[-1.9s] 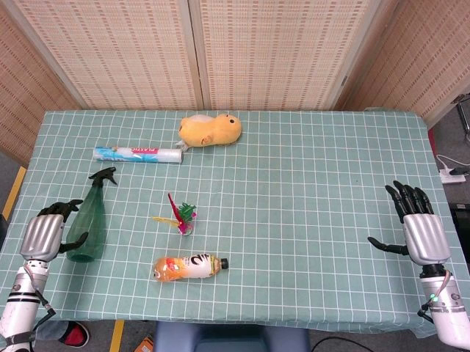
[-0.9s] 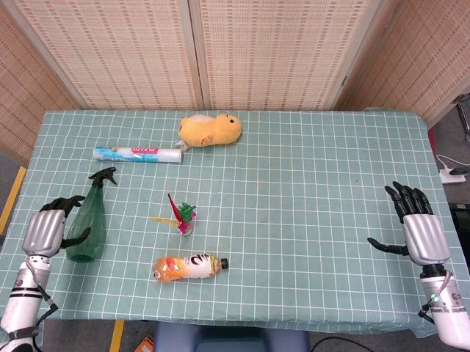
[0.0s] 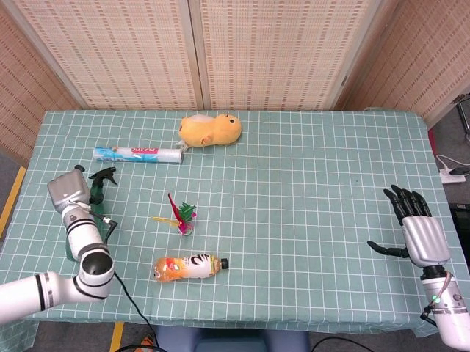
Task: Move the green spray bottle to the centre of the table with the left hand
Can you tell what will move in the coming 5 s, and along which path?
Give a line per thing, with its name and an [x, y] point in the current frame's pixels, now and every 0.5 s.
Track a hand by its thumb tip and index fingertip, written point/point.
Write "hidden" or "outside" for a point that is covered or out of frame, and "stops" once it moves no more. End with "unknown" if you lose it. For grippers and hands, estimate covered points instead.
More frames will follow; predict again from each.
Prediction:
green spray bottle: [90, 221] [90, 221] [90, 221] [90, 221] [90, 221] [90, 221] [90, 221] [93, 223] [91, 211] [93, 193] [100, 168]
left hand: [102, 195]/[84, 169] [102, 189]/[76, 160] [104, 190]/[80, 164] [107, 189]/[85, 164] [105, 191]/[81, 171] [102, 194]/[76, 175] [104, 194]/[79, 181] [106, 196]/[80, 184] [102, 187]/[74, 171] [102, 174]/[72, 154] [102, 151]/[70, 130]

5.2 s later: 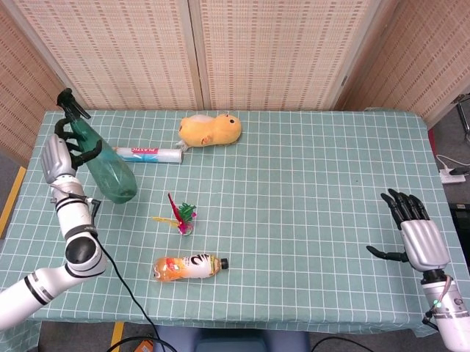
green spray bottle: [104, 158] [95, 137] [106, 145] [121, 157] [126, 160] [131, 166] [141, 174] [147, 179] [148, 182] [149, 186] [147, 189]
left hand: [100, 141]/[68, 120] [88, 124]/[46, 97] [107, 136]/[73, 99] [119, 149]/[91, 110] [120, 154]/[89, 114] [127, 164]/[98, 120] [137, 172]/[112, 131] [143, 176]/[119, 137] [145, 178]/[122, 138] [145, 183]/[124, 140] [144, 188]/[124, 141]
right hand: [367, 246]/[381, 194] [369, 242]/[386, 191] [368, 242]/[386, 191] [367, 242]/[384, 191] [369, 241]/[386, 191] [372, 242]/[389, 192] [376, 244]/[393, 195] stops

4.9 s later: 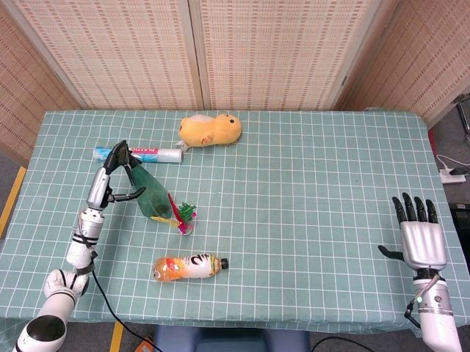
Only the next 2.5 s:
green spray bottle: [148, 188] [144, 193] [142, 198] [153, 197] stops
left hand: [145, 188]/[125, 141] [140, 190]/[120, 141] [130, 198]/[112, 145] [126, 215]/[113, 162] [103, 194]/[83, 152] [79, 175]/[73, 147]
right hand: [378, 246]/[393, 197] [377, 246]/[391, 198] [372, 245]/[386, 197] [369, 245]/[383, 196] [365, 245]/[378, 195] [362, 247]/[373, 199]

